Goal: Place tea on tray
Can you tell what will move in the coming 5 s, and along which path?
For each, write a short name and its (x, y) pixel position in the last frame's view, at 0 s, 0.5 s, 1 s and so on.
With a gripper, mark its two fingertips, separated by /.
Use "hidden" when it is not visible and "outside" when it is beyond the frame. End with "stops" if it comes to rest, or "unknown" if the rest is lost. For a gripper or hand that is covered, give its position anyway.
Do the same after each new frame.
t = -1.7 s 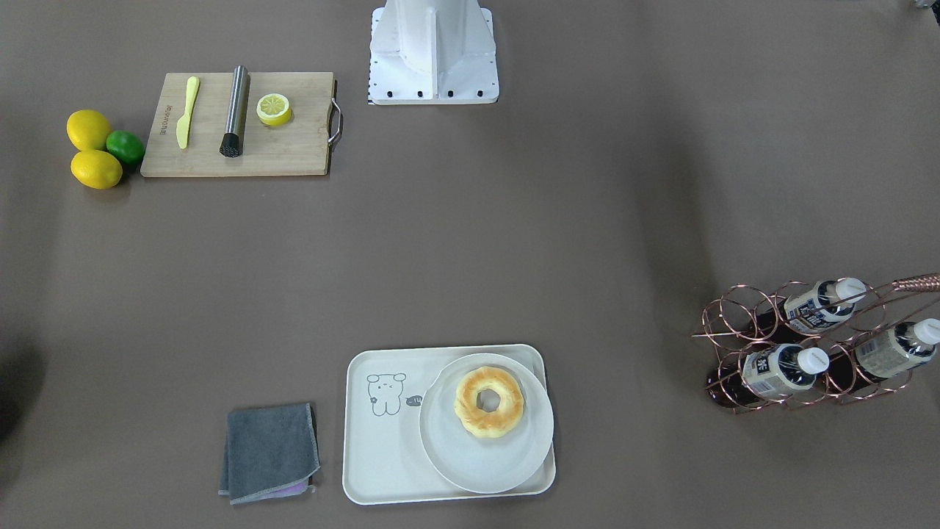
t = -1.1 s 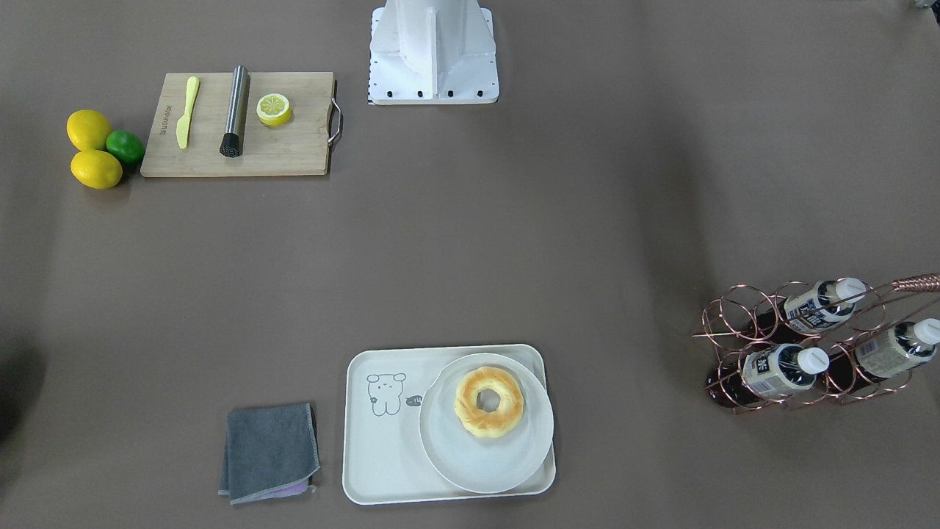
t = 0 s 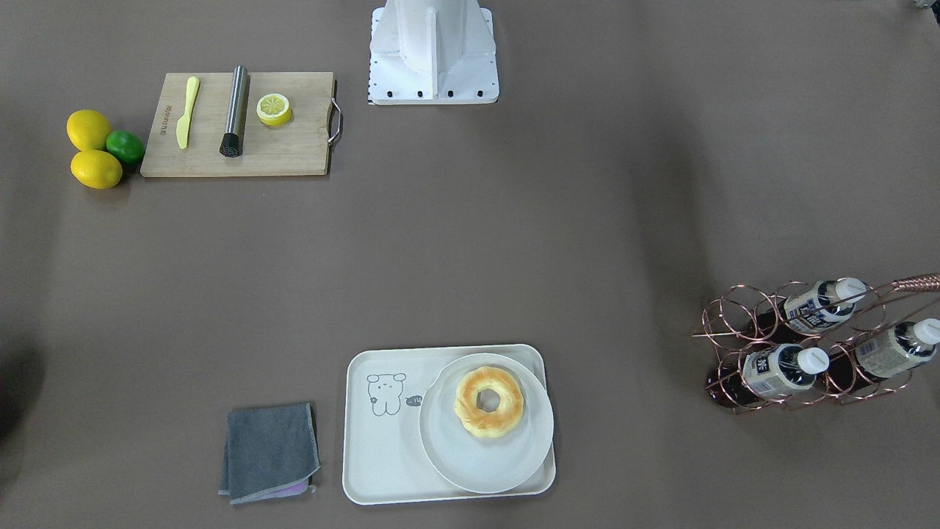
robot's left gripper: outside outside outside outside outside/(899, 177) (884, 191)/(826, 186) (885, 241)/(821, 239) (881, 269)/(815, 266) (880, 292)/(817, 288) (871, 293)/(823, 290) (858, 290)/(836, 288)

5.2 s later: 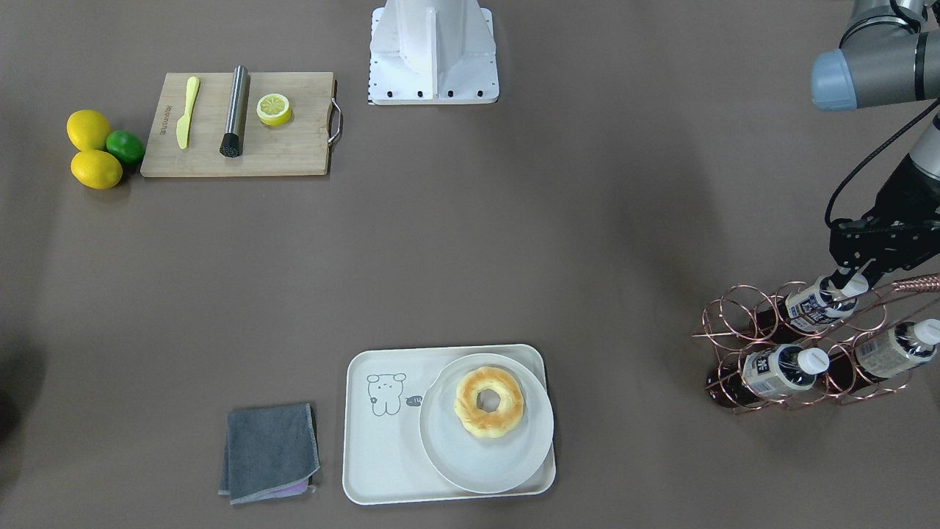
tea bottle with white cap: (806, 310) (828, 303) (852, 277) (870, 248) (777, 210) (656, 205) (545, 199) (475, 195) (455, 195) stops
robot's left gripper: (860, 288)/(837, 286) (886, 281)/(863, 279) outside/(916, 249) outside/(921, 203) (840, 171)/(816, 171) (697, 165)/(675, 166) (555, 156)/(534, 159) (487, 157)/(466, 160) (468, 154)/(448, 157) stops

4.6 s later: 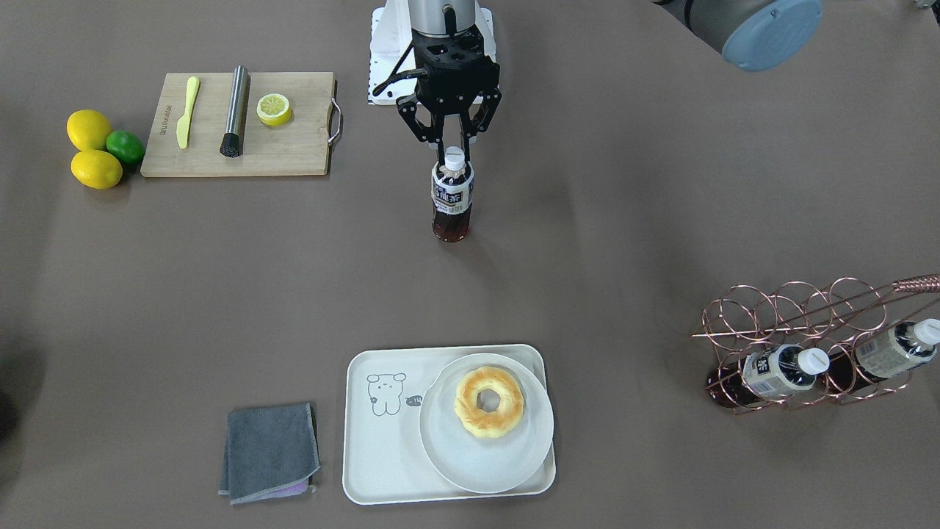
robot's left gripper: (467, 158)/(446, 162) (463, 160)/(443, 163) (463, 163)/(441, 166) (481, 146)/(422, 151) (539, 156)/(477, 155) (584, 191)/(521, 185) (679, 221)/(614, 217) (846, 209)/(775, 200) outside/(934, 181) outside outside
robot's right gripper: outside outside outside outside outside outside outside outside (30, 214)/outside (280, 172)/(205, 181) (415, 123)/(346, 128)

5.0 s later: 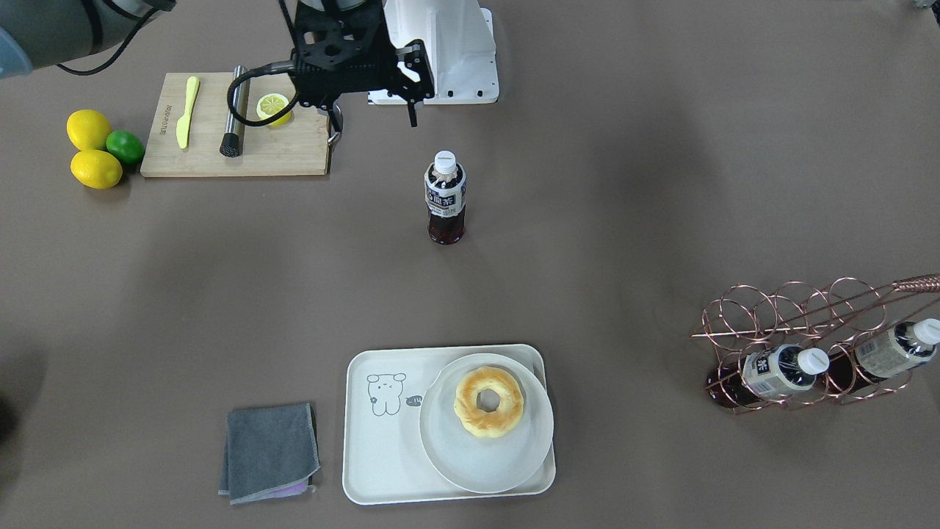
robot's right gripper: (408, 125)/(339, 130) (446, 124)/(382, 126) (465, 151)/(404, 153) (479, 169)/(421, 169) (470, 175)/(416, 175) (459, 178)/(427, 178) (443, 177)/(443, 177) (443, 179)/(441, 179) (464, 179)/(422, 178) (470, 176)/(413, 174) (462, 177)/(422, 176)

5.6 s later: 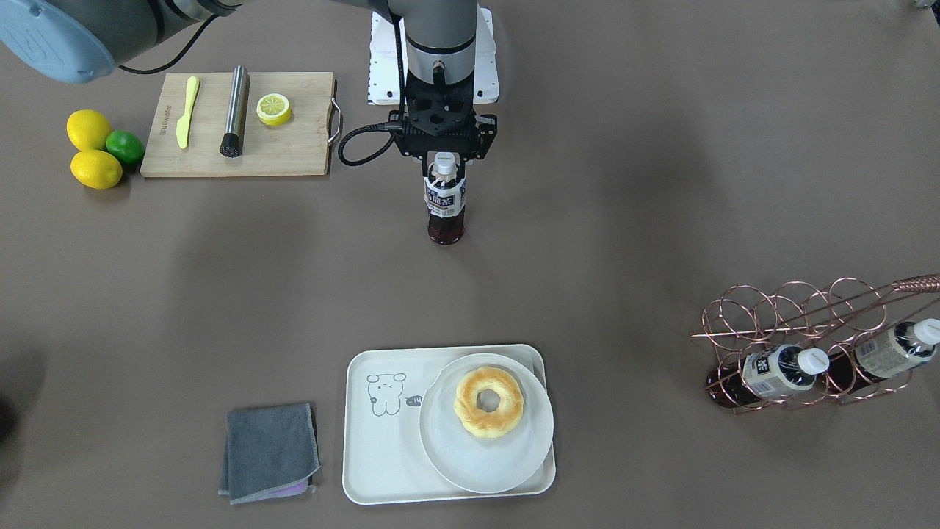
tea bottle with white cap: (445, 200) (448, 197) (439, 209) (425, 237) (403, 297) (381, 358) (372, 387) (371, 394) stops
robot's right gripper: (460, 175)/(426, 174) (456, 174)/(435, 173) (453, 171)/(430, 170) (427, 204)/(403, 203) (402, 286)/(376, 285) (376, 354)/(349, 353) (372, 369)/(346, 369) (371, 389)/(345, 389) (368, 394)/(342, 394) (382, 392)/(324, 393) (389, 358)/(310, 358)

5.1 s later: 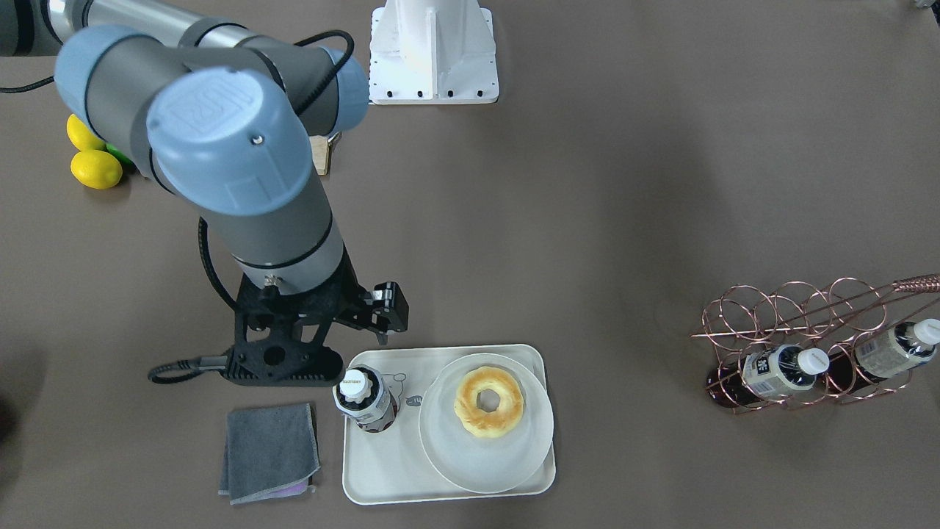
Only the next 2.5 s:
robot's right gripper: (380, 338)/(301, 338) (293, 242)/(217, 242) (81, 235)/outside outside outside outside

